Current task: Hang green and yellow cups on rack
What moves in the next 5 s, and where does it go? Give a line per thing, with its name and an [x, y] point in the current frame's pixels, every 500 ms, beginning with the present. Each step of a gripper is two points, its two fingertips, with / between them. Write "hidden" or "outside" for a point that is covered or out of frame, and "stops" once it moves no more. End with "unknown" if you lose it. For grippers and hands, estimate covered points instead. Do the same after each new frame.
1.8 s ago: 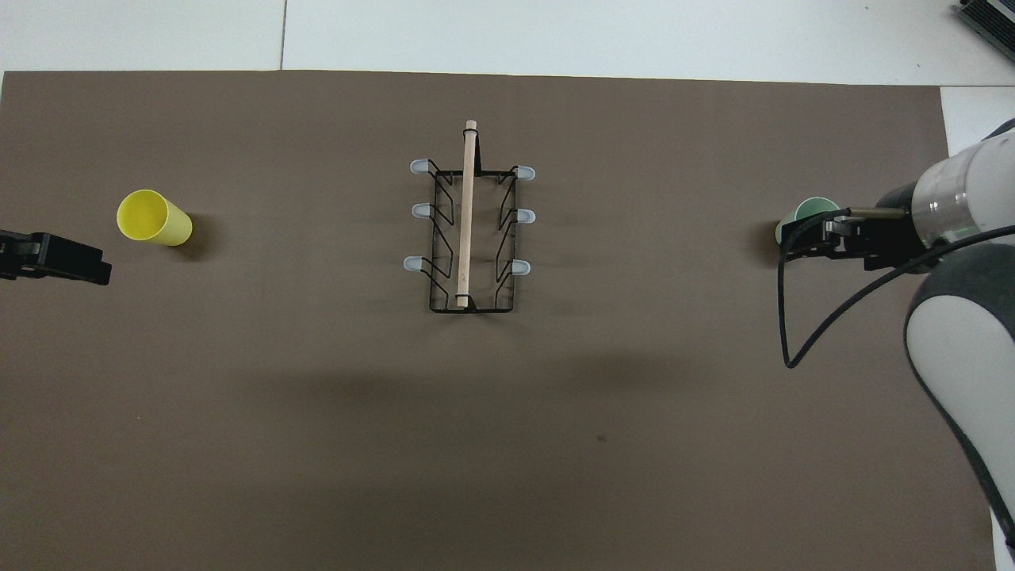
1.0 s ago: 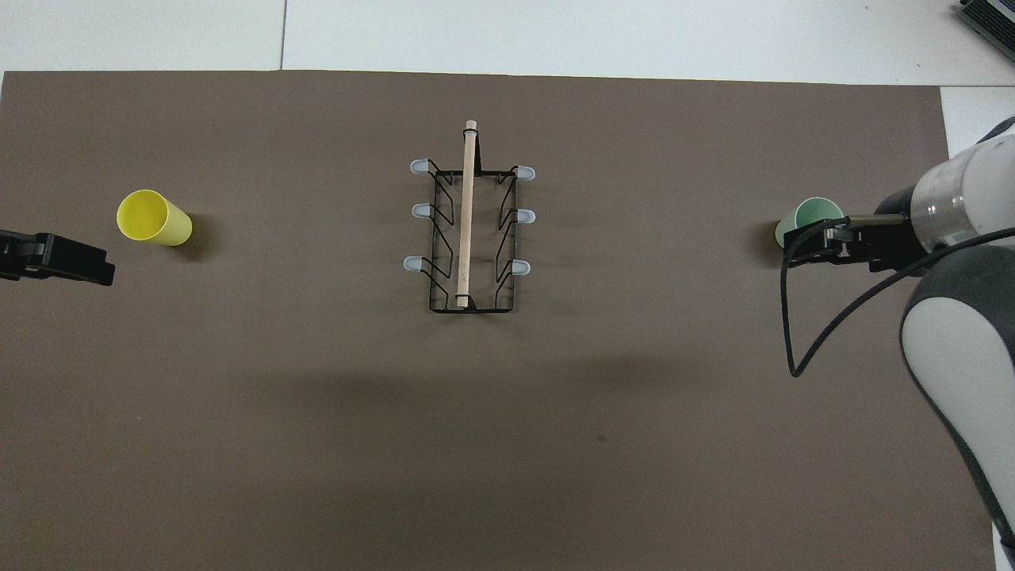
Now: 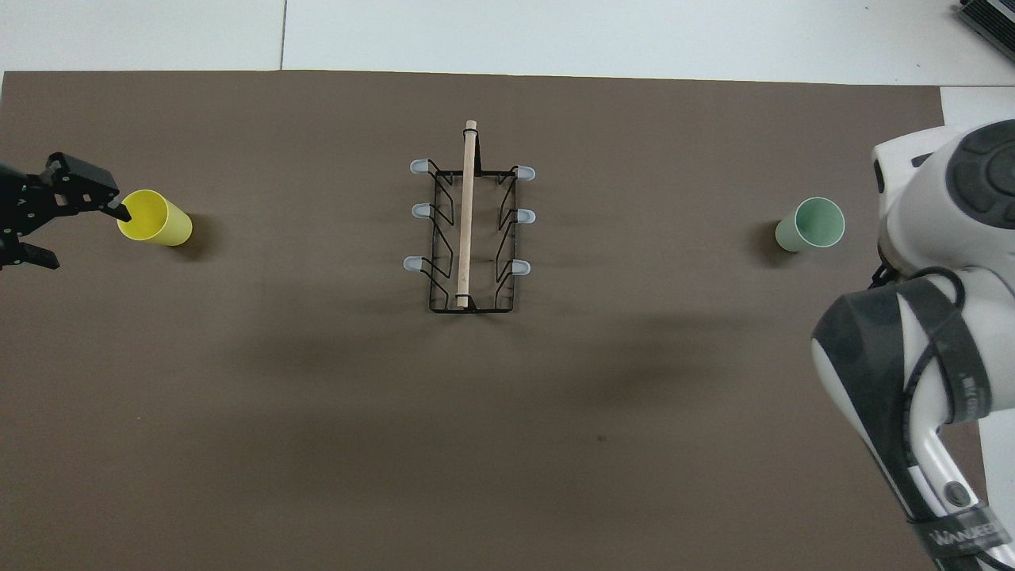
yellow cup: [154, 217] [154, 217] [154, 217] [154, 217] [154, 217] [154, 218] [158, 219] [171, 208] [203, 198] [230, 196] [289, 205]
green cup: [810, 225] hidden [810, 225] [810, 225] [811, 225] [816, 227] [826, 231] [834, 235] [840, 233] [845, 233] [797, 244]
robot's left gripper: [120, 215]/[52, 259] [105, 176]/[68, 237] [105, 158]/[94, 218] [101, 169]/[101, 225] [125, 197]/[132, 247] [148, 205]/[163, 254] [157, 207]/[178, 255] [184, 192]/[201, 232] [206, 168]/[206, 208] [238, 168]/[215, 205] [292, 175]/[261, 208]
robot's right gripper: [925, 229]/[878, 293] [848, 202]/[839, 270] [808, 214]/[823, 273] [768, 222]/[794, 273] [770, 215]/[797, 264] [792, 214]/[818, 262] [800, 211]/[828, 258] [815, 207]/[841, 253] [818, 209]/[838, 243] [827, 209]/[836, 250] [809, 225]/[801, 268]

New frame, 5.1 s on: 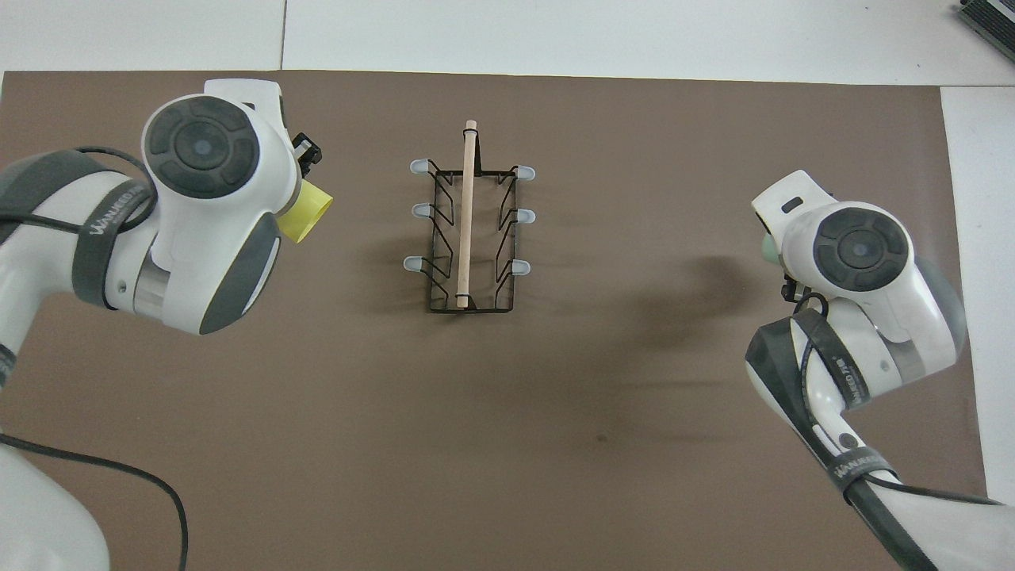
yellow cup: [297, 206] [337, 226] [371, 246] [410, 257] hidden [427, 266] stops
green cup: [791, 246] [760, 226] [737, 211] [738, 207] [756, 226] [643, 234] [563, 245] [526, 254] [512, 266] [511, 280] [514, 285]
robot's left gripper: [295, 175]/[264, 209] [344, 197]/[314, 232] [387, 230]/[356, 263] [412, 231]/[367, 279] [420, 222]/[370, 269] [371, 197]/[309, 239] [261, 182]/[187, 212] [146, 191]/[63, 206] [59, 220]/outside [49, 245]/outside [48, 245]/outside
robot's right gripper: [804, 224]/[794, 267] [772, 205]/[750, 250] [738, 190]/[713, 237] [726, 182]/[706, 236] [748, 197]/[726, 255] [650, 207]/[626, 260] [549, 229]/[521, 274] [521, 231]/[495, 271] [514, 242]/[489, 280] [519, 261]/[494, 297] [525, 263]/[497, 305]

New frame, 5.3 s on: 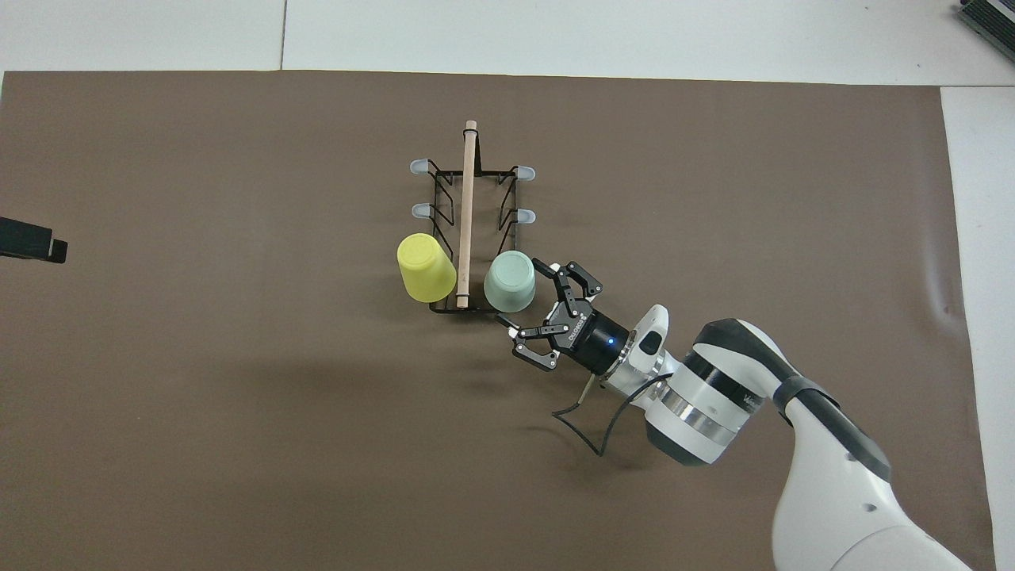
robot's left gripper: [55, 251]/outside [70, 255]/outside [72, 258]/outside [107, 262]/[18, 257] [114, 273]/[27, 268] stops
robot's right gripper: [529, 263]/[496, 312] [558, 248]/[519, 297] [587, 221]/[548, 280] [681, 170]/[648, 238] [706, 164]/[682, 236] [751, 192]/[738, 264] [800, 243]/[778, 305] [854, 274]/[809, 318] [885, 277]/[814, 292] [899, 263]/[821, 265] [888, 254]/[812, 257]

